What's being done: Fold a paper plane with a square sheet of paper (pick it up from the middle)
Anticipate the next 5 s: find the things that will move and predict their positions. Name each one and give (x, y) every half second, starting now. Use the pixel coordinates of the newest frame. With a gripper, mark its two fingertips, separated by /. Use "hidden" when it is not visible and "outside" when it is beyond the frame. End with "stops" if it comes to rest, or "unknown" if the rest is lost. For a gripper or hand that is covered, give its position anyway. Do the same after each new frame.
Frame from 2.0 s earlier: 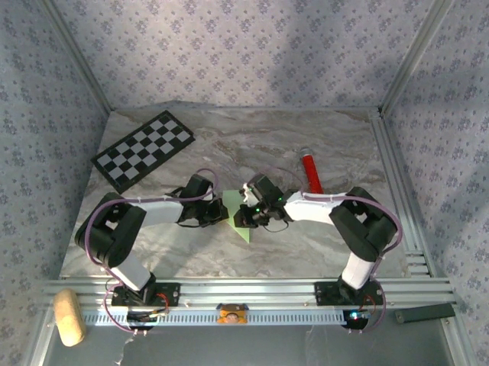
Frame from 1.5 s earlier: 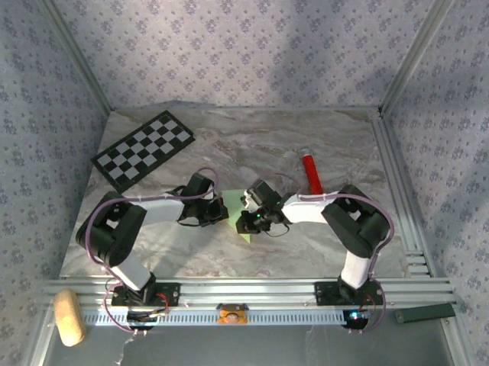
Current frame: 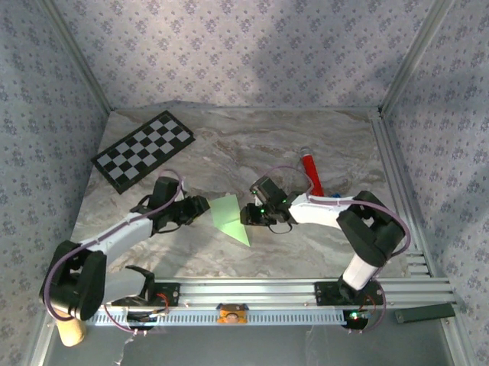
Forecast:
green paper sheet: (228, 217) (228, 217) (229, 217) (229, 217) (230, 215) (230, 214) (231, 213) (231, 213) (232, 213) (235, 214) (241, 214)
robot's left gripper: (203, 213)/(209, 207) (208, 213)/(214, 208) (209, 214)/(215, 208) (210, 215)/(216, 209) (211, 214)/(218, 206) (212, 216)/(219, 208) (214, 215)/(221, 207) (215, 215)/(221, 208) (219, 211)/(222, 208) (224, 210)/(224, 210) (231, 209)/(231, 209)
robot's right gripper: (243, 219)/(251, 220) (238, 219)/(244, 220) (239, 218)/(241, 218) (241, 219)/(242, 219) (240, 215)/(240, 215) (240, 214)/(240, 214) (240, 213)/(240, 213) (240, 213)/(240, 213) (241, 213)/(241, 213) (249, 214)/(256, 215) (271, 207)/(286, 209)

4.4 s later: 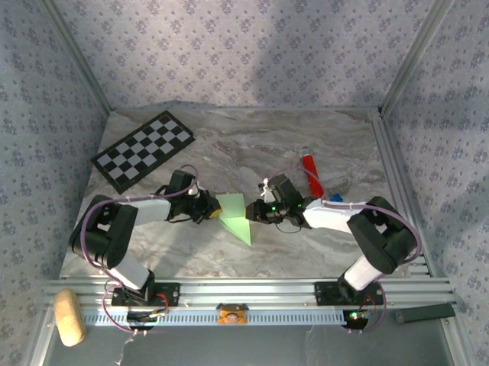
robot's left gripper: (222, 210)/(222, 210) (230, 210)/(230, 210) (230, 207)/(230, 207) (229, 207)/(229, 207) (230, 204)/(230, 204) stops
robot's right gripper: (245, 215)/(249, 216) (266, 207)/(281, 208) (260, 219)/(275, 211) (261, 220)/(274, 211) (254, 229)/(264, 219) (249, 229)/(257, 220) (248, 228)/(254, 222) stops

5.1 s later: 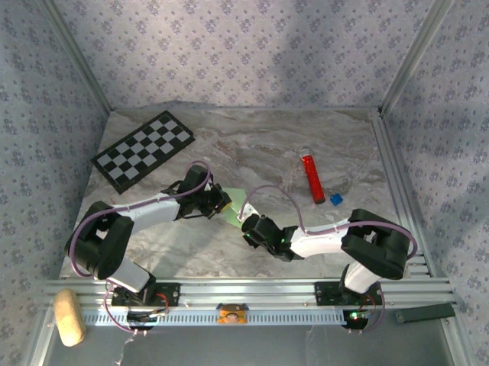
robot's left gripper: (230, 203)/(230, 202) (229, 203)/(231, 202) (221, 204)/(230, 196) (219, 202)/(226, 195) (222, 201)/(225, 198) (227, 205)/(227, 205) (229, 208)/(229, 208) (227, 210)/(227, 210) (226, 211)/(226, 211) (226, 204)/(226, 203) (237, 205)/(237, 205)

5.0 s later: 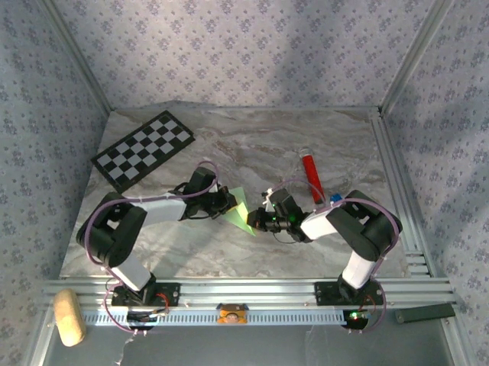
robot's right gripper: (246, 221)/(246, 221) (246, 221)/(246, 221) (246, 221)/(246, 221) (246, 221)/(246, 221) (246, 221)/(246, 221) (246, 221)/(246, 221) (247, 222)/(248, 223) (250, 225)/(251, 225) (253, 229)/(256, 230) (255, 230)/(256, 230) (257, 232)/(257, 232)

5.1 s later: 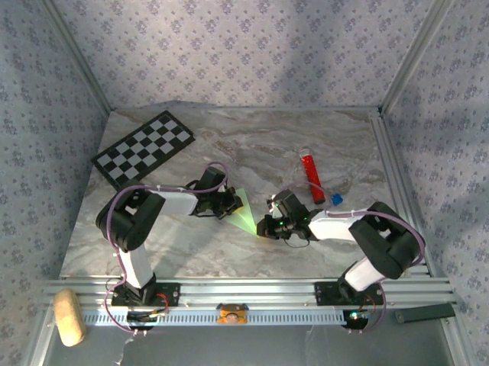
robot's left gripper: (241, 207)/(241, 207) (241, 207)/(241, 207) (242, 207)/(242, 207) (242, 208)/(242, 208) (240, 207)/(240, 207) (240, 207)/(240, 207) (241, 207)/(241, 207) (240, 207)/(240, 207) (240, 197)/(242, 196) (247, 208)/(248, 208) (244, 212)/(244, 212)
robot's right gripper: (257, 233)/(258, 233) (259, 235)/(259, 235) (260, 235)/(260, 236) (261, 236)/(261, 236) (263, 240)/(265, 240) (257, 223)/(257, 223) (245, 221)/(245, 221) (247, 226)/(247, 226) stops

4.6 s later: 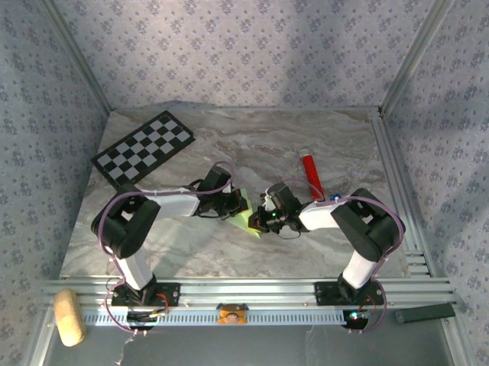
robot's left gripper: (247, 209)/(248, 209) (244, 212)/(244, 212) (245, 212)/(245, 212) (244, 212)/(244, 212) (244, 211)/(244, 211) (244, 211)/(244, 211) (242, 209)/(243, 208) (244, 213)/(245, 213) (234, 205)/(235, 204) (221, 195)/(222, 194) (222, 184)/(223, 183)
robot's right gripper: (248, 226)/(248, 226) (249, 225)/(249, 226) (248, 226)/(249, 226) (256, 234)/(257, 234) (258, 231)/(259, 232) (247, 222)/(248, 222) stops

